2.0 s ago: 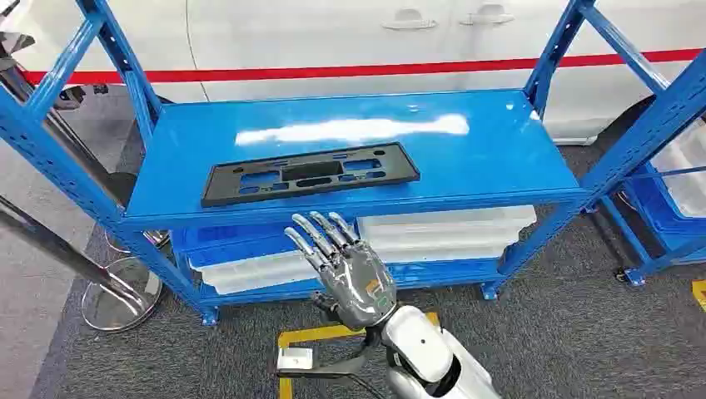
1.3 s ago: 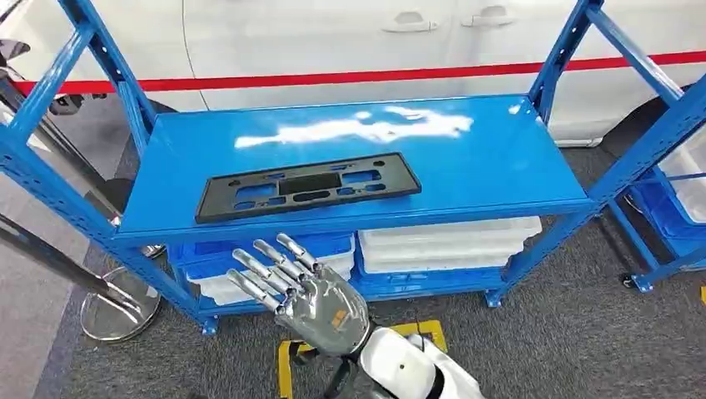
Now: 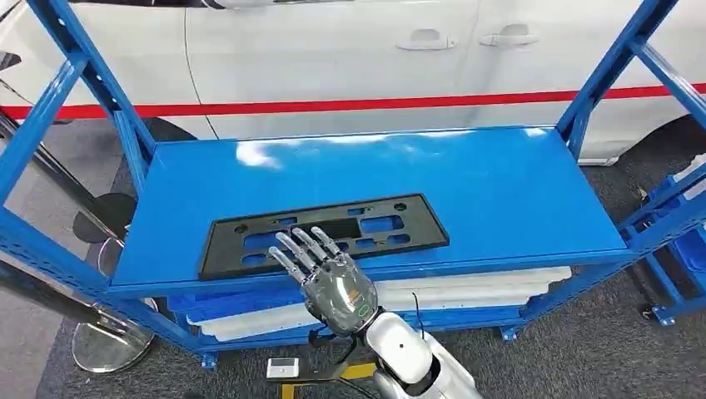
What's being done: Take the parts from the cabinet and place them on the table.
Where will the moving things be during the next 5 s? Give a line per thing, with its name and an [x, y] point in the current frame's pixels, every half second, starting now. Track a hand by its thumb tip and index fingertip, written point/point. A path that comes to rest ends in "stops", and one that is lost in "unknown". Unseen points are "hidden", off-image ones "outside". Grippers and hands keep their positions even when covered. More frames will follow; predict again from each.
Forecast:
black plastic license plate holder: [325, 236] [303, 250] [300, 247] [297, 245] [301, 241] [295, 245] [309, 248] [309, 249] [254, 216] [322, 202] [391, 187]
five-fingered robot hand: [312, 320]/[271, 250] [321, 314]/[280, 254] [312, 295]/[274, 234] [304, 276]/[268, 214] [308, 268]/[275, 205] [321, 274]/[293, 224] [325, 276]/[317, 246] [318, 276]/[309, 248] [298, 242]/[287, 219] [342, 250]/[344, 231] [387, 258]/[400, 242]

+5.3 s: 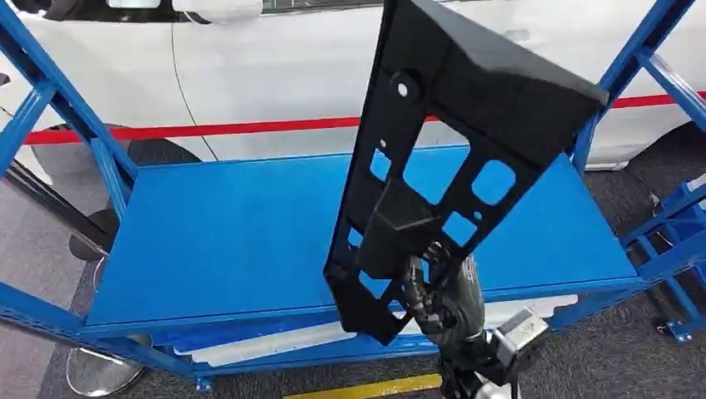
black plastic license plate holder: [432, 179] [432, 191] [428, 192] [421, 195] [416, 199] [412, 201] [414, 208] [441, 214] [469, 219] [488, 224] [472, 224]
five-fingered robot hand: [414, 262]/[435, 249] [406, 285]/[429, 274] [400, 290]/[425, 279] [397, 292]/[421, 282] [397, 293]/[421, 283] [397, 292]/[421, 283] [402, 298]/[425, 288] [421, 302]/[445, 294] [440, 306]/[465, 299] [453, 310]/[478, 304] [442, 310]/[466, 302]

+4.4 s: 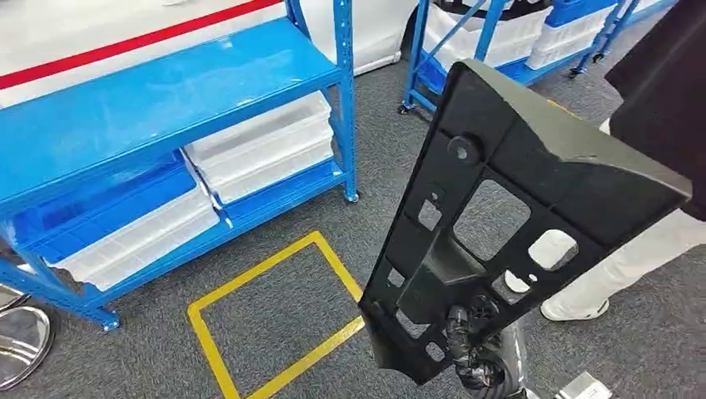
black plastic license plate holder: [491, 224] [475, 224] [459, 224] [455, 228] [477, 233] [506, 229] [520, 227] [522, 224] [518, 224] [504, 222] [498, 221]
five-fingered robot hand: [456, 310]/[481, 304] [444, 310]/[468, 302] [433, 311]/[456, 300] [431, 314]/[453, 303] [445, 319]/[470, 311] [467, 317]/[493, 310] [481, 315]/[506, 310] [480, 314]/[506, 310] [474, 312]/[501, 309] [465, 310]/[490, 308] [460, 309]/[484, 306]
human hand: outside outside outside [536, 100]/[543, 106] [470, 79]/[477, 84] [409, 67]/[415, 73] [341, 64]/[347, 70] [274, 71]/[281, 77] [210, 79]/[217, 87] [137, 98]/[146, 106] [64, 130]/[73, 137]

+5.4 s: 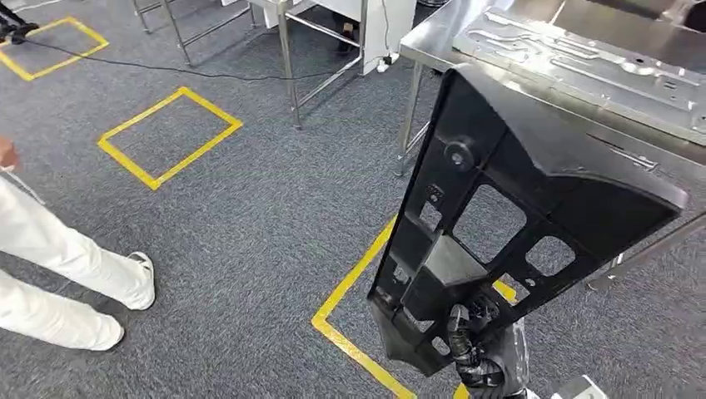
black plastic license plate holder: [496, 220] [495, 223] [488, 223] [486, 220] [478, 220] [461, 232] [445, 248] [469, 229] [429, 217] [384, 211] [398, 216]
five-fingered robot hand: [458, 309]/[482, 304] [459, 308]/[483, 304] [455, 309]/[480, 304] [453, 307]/[478, 301] [454, 303]/[477, 293] [452, 303]/[474, 291] [450, 305]/[472, 292] [470, 266]/[480, 237] [432, 244]/[432, 214] [391, 232]/[385, 206] [402, 237]/[395, 209]

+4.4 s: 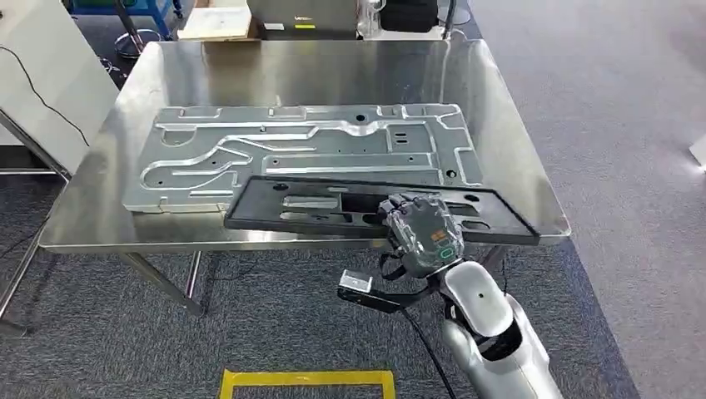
black plastic license plate holder: [381, 211] [396, 215] [410, 219] [435, 229] [450, 234] [433, 230] [441, 217] [432, 198] [447, 174] [424, 142] [430, 116]
five-fingered robot hand: [388, 231]/[383, 205] [399, 236]/[393, 208] [410, 240]/[404, 212] [428, 251]/[426, 224] [428, 260]/[424, 209] [415, 262]/[421, 205] [403, 268]/[413, 204] [393, 267]/[404, 199] [377, 267]/[387, 199] [357, 291]/[371, 211] [425, 333]/[449, 255]

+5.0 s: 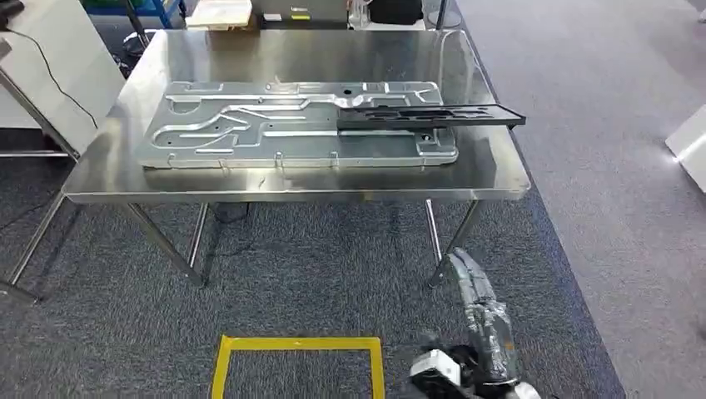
black plastic license plate holder: [430, 116] [419, 93] [408, 71] [430, 50] [493, 55] [566, 69] [628, 93] [668, 120] [699, 141] hidden hidden
human hand: outside outside outside outside outside outside outside outside [50, 116]/[62, 122] [134, 87]/[144, 94] [218, 71]/[226, 77]

